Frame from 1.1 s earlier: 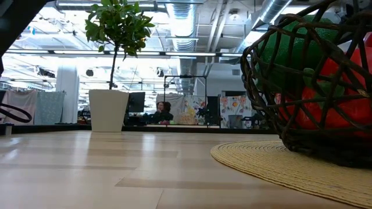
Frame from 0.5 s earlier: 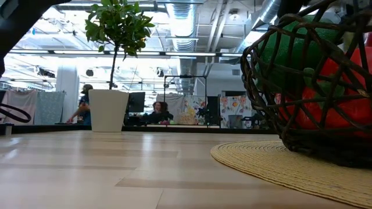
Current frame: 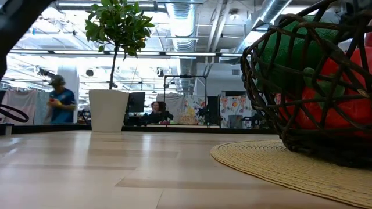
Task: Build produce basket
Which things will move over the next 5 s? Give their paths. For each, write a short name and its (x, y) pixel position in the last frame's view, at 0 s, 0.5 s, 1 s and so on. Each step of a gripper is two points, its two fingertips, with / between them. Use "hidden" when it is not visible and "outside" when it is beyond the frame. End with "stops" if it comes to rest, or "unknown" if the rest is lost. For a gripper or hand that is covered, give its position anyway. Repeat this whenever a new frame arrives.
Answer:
robot's left gripper: outside outside outside (95, 31)/(84, 3) (100, 59)/(93, 35) (105, 66)/(100, 44) stops
robot's right gripper: (324, 62)/(329, 82) (317, 24)/(314, 48) (311, 19)/(308, 42) (294, 44)/(293, 63) (292, 54)/(290, 72) (289, 67)/(291, 83) stops

